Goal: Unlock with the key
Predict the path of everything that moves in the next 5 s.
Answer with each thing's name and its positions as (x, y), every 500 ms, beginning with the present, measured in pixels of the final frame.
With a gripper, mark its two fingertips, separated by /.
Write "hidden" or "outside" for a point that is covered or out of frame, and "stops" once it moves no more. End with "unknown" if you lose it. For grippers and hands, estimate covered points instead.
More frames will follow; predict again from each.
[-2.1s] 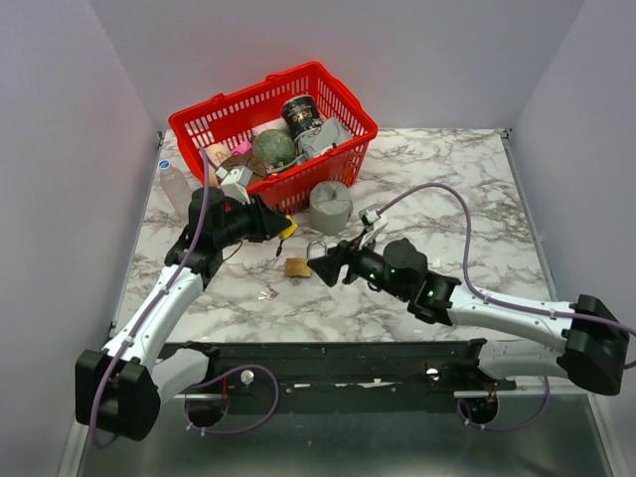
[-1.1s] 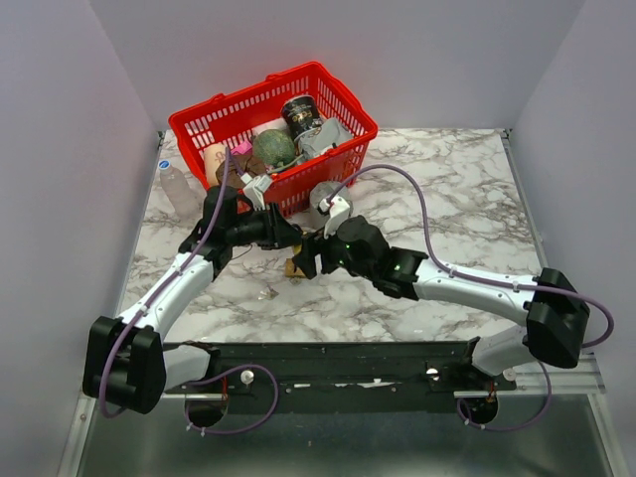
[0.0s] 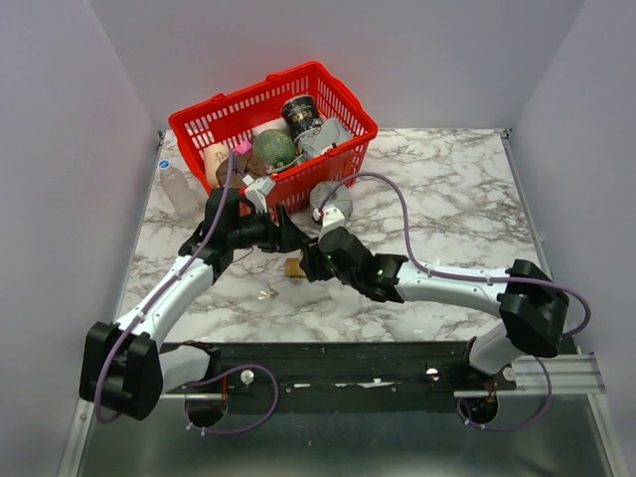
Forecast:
small silver keys: (267, 293) (267, 293) (267, 293) (267, 293) (267, 293) (267, 293) (267, 293) hidden hidden (278, 283) (303, 254)
robot's left gripper: (296, 238)/(312, 239) (271, 225)/(297, 227) (268, 227)/(295, 229) (267, 228)/(294, 229) (241, 220)/(268, 213) (239, 221)/(266, 215) (239, 221)/(266, 215) (238, 222)/(265, 216) (236, 223)/(263, 216) (237, 223)/(264, 216) (275, 219)/(293, 224)
robot's right gripper: (303, 262)/(319, 255) (342, 260)/(359, 258) (348, 263)/(365, 262) (342, 259)/(367, 256) (303, 269)/(322, 257) (275, 285)/(287, 269) (267, 292)/(277, 276) (268, 295)/(277, 281) (270, 298)/(276, 288) (283, 293)/(283, 293) (310, 246)/(310, 246)

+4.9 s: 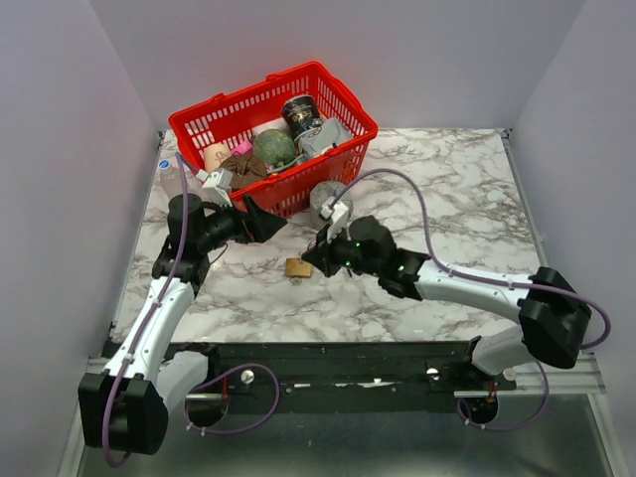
small silver keys: (301, 259) (310, 237) (309, 241) (312, 242) (315, 245) (335, 279) (332, 284) (333, 287) (328, 270) (324, 264) (324, 264)
robot's left gripper: (264, 217)/(285, 219) (304, 232)/(318, 249) (307, 237)/(316, 247) (314, 244)/(314, 244) (318, 256)/(318, 256) (333, 284)/(333, 284) (334, 288)/(334, 288) (334, 290)/(334, 290) (320, 264)/(330, 278) (320, 263)/(328, 269) (320, 260)/(325, 265)
robot's right gripper: (303, 256)/(303, 256) (311, 233)/(311, 233) (310, 240)/(310, 240) (312, 237)/(312, 237) (322, 244)/(322, 244) (331, 262)/(338, 249) (333, 281)/(335, 275) (331, 283)/(331, 283) (329, 266)/(329, 266) (323, 257)/(323, 257) (323, 257)/(323, 257)

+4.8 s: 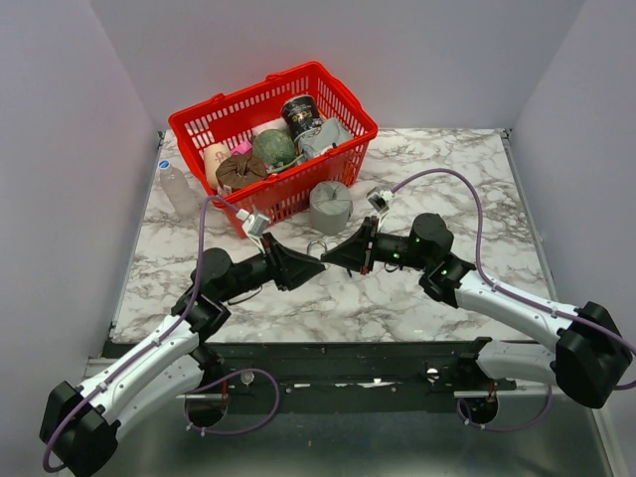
small silver keys: (324, 263) (324, 264) (325, 270) (328, 289) (327, 304) (327, 305) (326, 297) (351, 262) (386, 247) (400, 247) (405, 250)
robot's left gripper: (320, 259)/(325, 265) (322, 263)/(324, 265) (323, 269)/(323, 269) (324, 294)/(324, 294) (322, 306)/(322, 306) (322, 307)/(322, 307) (312, 286)/(326, 302) (264, 247)/(295, 249) (304, 245)/(336, 244) (338, 248)/(368, 249) (346, 256)/(373, 259)
robot's right gripper: (323, 257)/(323, 257) (323, 258)/(323, 258) (326, 263)/(327, 260) (333, 279)/(336, 268) (330, 300)/(330, 295) (328, 304)/(328, 302) (323, 293)/(323, 293) (355, 258)/(355, 258) (392, 246)/(392, 246) (409, 245)/(409, 245) (410, 249)/(410, 249)

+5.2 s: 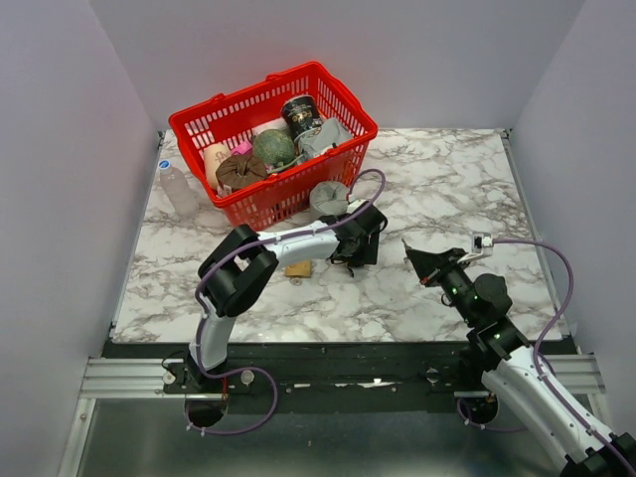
small silver keys: (405, 250) (394, 250) (379, 249) (365, 248) (356, 245) (350, 241) (343, 237) (340, 240) (339, 241) (338, 238) (335, 235)
robot's left gripper: (346, 258)/(370, 261) (351, 258)/(368, 260) (356, 223)/(373, 223) (333, 222)/(348, 216) (331, 221)/(345, 214) stops
robot's right gripper: (410, 250)/(410, 250) (408, 253)/(408, 253) (396, 261)/(396, 261) (369, 249)/(369, 249) (356, 237)/(356, 237) (348, 233)/(348, 233) (345, 232)/(345, 232) stops

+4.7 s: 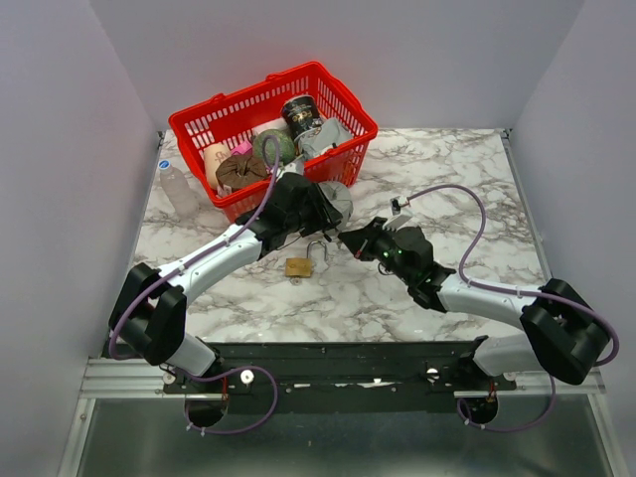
yellow padlock with black shackle: hidden hidden hidden hidden hidden hidden (343, 205) (347, 201) (352, 198) (355, 196) (354, 209)
small silver keys: (337, 236) (334, 234) (331, 232) (330, 230) (333, 229) (337, 227) (342, 225) (347, 223) (352, 221) (355, 222) (349, 244)
robot's left gripper: (326, 222)/(340, 215) (324, 222)/(338, 215) (322, 219)/(336, 211) (323, 217)/(337, 210) (327, 214)/(341, 207) (333, 213)/(348, 208) (336, 215)/(351, 211) (342, 210)/(357, 206) (348, 206)/(362, 204) (351, 205)/(365, 205) (342, 214)/(359, 218)
robot's right gripper: (340, 234)/(340, 234) (339, 233)/(339, 233) (334, 230)/(334, 230) (332, 228)/(332, 228) (335, 225)/(335, 225) (342, 225)/(342, 225) (345, 221)/(345, 221) (352, 217)/(352, 217) (357, 214)/(357, 214) (359, 215)/(359, 215) (360, 231)/(370, 227)

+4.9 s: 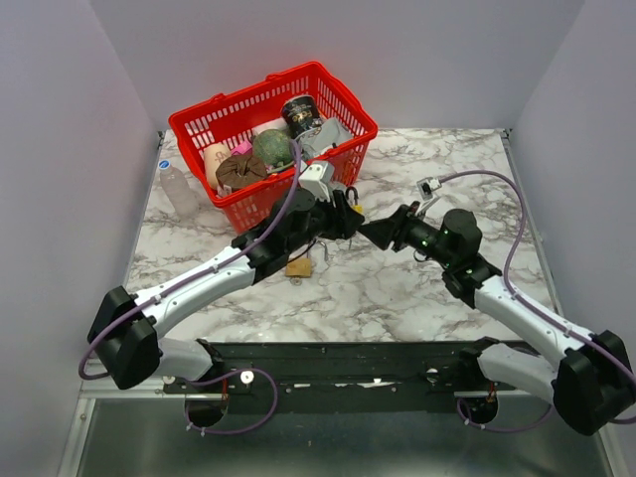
yellow padlock with black shackle: (355, 205) (348, 235) (346, 258) (349, 266) (348, 263) (350, 265) (353, 267) hidden hidden hidden hidden
small silver keys: (351, 241) (339, 268) (334, 286) (337, 290) (337, 289) hidden hidden (342, 307) (340, 300) (339, 291) (340, 287)
robot's left gripper: (346, 212)/(362, 215) (328, 232)/(341, 242) (346, 264)/(349, 278) (349, 266)/(350, 280) (349, 265)/(350, 279) (342, 258)/(352, 271) (342, 278)/(358, 285) (350, 285)/(367, 289) (338, 283)/(355, 285) (334, 272)/(351, 273) (334, 265)/(351, 266)
robot's right gripper: (359, 227)/(368, 224) (369, 242)/(379, 223) (355, 249)/(358, 226) (351, 261)/(349, 239) (351, 263)/(351, 254) (351, 250)/(351, 250) (354, 265)/(367, 258) (378, 254)/(404, 251) (390, 247)/(418, 246) stops

